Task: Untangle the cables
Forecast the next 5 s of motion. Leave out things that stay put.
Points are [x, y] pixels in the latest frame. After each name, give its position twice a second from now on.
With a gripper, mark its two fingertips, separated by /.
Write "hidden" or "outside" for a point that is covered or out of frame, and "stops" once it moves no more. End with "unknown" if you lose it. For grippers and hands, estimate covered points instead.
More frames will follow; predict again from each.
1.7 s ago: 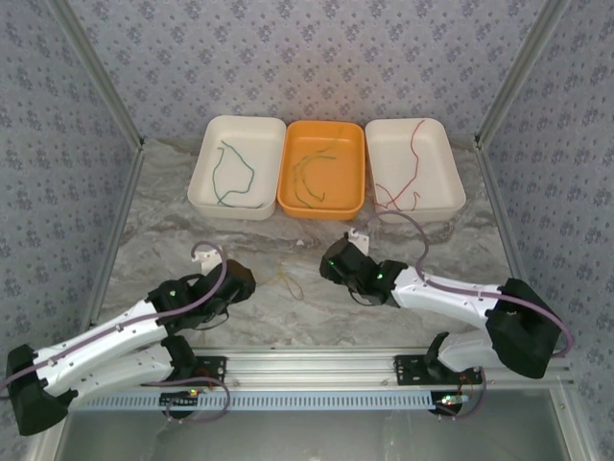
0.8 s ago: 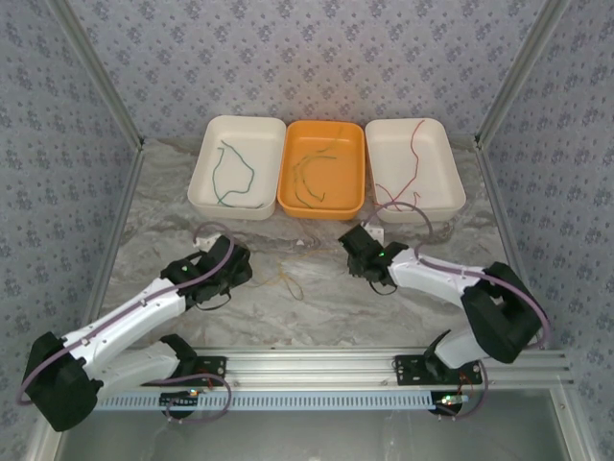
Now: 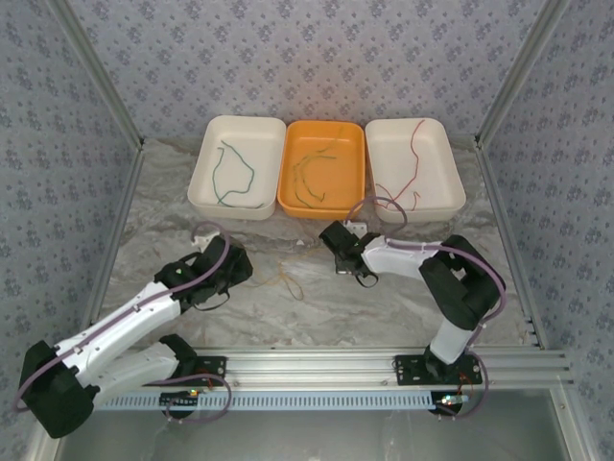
yellow cable: [287, 273] [287, 273] [287, 273] [290, 272] [294, 261] [296, 244] [286, 225] [257, 204] [243, 203] [252, 231] [259, 257]
robot's left gripper: [227, 272]/[244, 264] [239, 266]/[253, 260] [262, 268]/[273, 264] [276, 276]/[292, 270] [278, 282]/[292, 273] [276, 276]/[277, 276] [202, 196]/[202, 196] [165, 161]/[165, 160] [177, 134]/[177, 133] [204, 156]/[205, 155] [197, 257]/[197, 256]
robot's right gripper: [356, 260]/[356, 260] [353, 256]/[353, 256] [353, 257]/[353, 257] [355, 257]/[355, 257] [356, 258]/[357, 258] [360, 258]/[361, 258] [380, 251]/[380, 251] [392, 249]/[392, 249] [376, 252]/[376, 252] [363, 254]/[364, 254] [365, 254]/[366, 254]

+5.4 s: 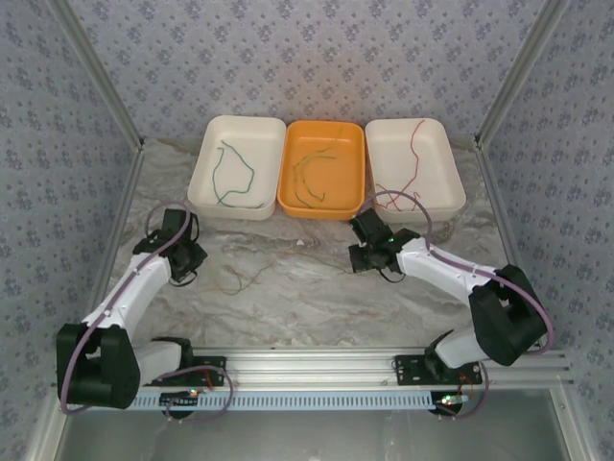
yellow cable: [261, 270] [261, 270] [261, 270] [261, 270] [261, 270] [262, 270] [264, 269] [266, 269] [268, 268] [264, 251] [250, 237]
robot's left gripper: [188, 264]/[192, 261] [153, 269]/[174, 247] [224, 246]/[244, 241] [221, 269]/[241, 263] [232, 254]/[252, 244] [236, 259]/[252, 251] [229, 271]/[243, 264] [228, 267]/[239, 261] [230, 258]/[232, 257] [222, 228]/[223, 228] [102, 146]/[102, 145]
robot's right gripper: [362, 257]/[362, 256] [360, 258]/[361, 258] [360, 257]/[361, 257] [359, 257]/[360, 257] [359, 257]/[360, 257] [359, 257]/[360, 257] [359, 257]/[360, 257] [360, 257]/[360, 257] [360, 259]/[361, 259] [363, 258]/[363, 258] [397, 245]/[397, 245]

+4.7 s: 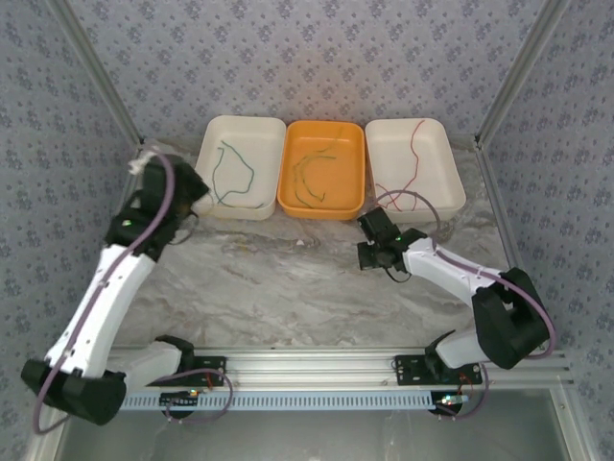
yellow cable: [261, 240] [243, 234] [225, 229] [230, 195] [288, 173] [302, 154] [318, 148] [322, 163] [322, 175] stops
robot's left gripper: [191, 179]/[191, 178] [69, 156]/[69, 155] [55, 136]/[55, 136] [122, 47]/[122, 46] [199, 48]/[199, 48] [256, 56]/[256, 55] [305, 52]/[306, 51] [318, 106]/[319, 106] [299, 159]/[300, 159] [307, 165]/[308, 165] [292, 163]/[314, 159]
robot's right gripper: [371, 255]/[371, 254] [429, 241]/[429, 241] [446, 241]/[447, 241] [415, 201]/[416, 201] [404, 83]/[404, 83] [391, 31]/[391, 31] [377, 37]/[377, 37] [360, 64]/[360, 65] [344, 113]/[345, 113] [342, 130]/[347, 132] [338, 120]/[353, 124]

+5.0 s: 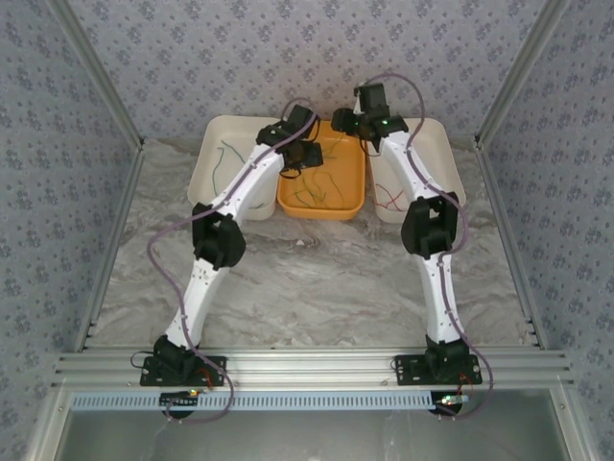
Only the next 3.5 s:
robot's left gripper: [292, 164]/[314, 159] [265, 140]/[293, 132] [170, 235]/[201, 216] [155, 261]/[186, 238] [151, 258]/[185, 243] [158, 233]/[191, 223] [164, 230]/[197, 223] [165, 225]/[198, 218]
robot's right gripper: [337, 120]/[353, 124] [358, 130]/[373, 133] [423, 203]/[447, 209] [436, 228]/[475, 244] [430, 247]/[464, 257] [426, 229]/[460, 236] [415, 226]/[448, 231] [417, 216]/[450, 220]

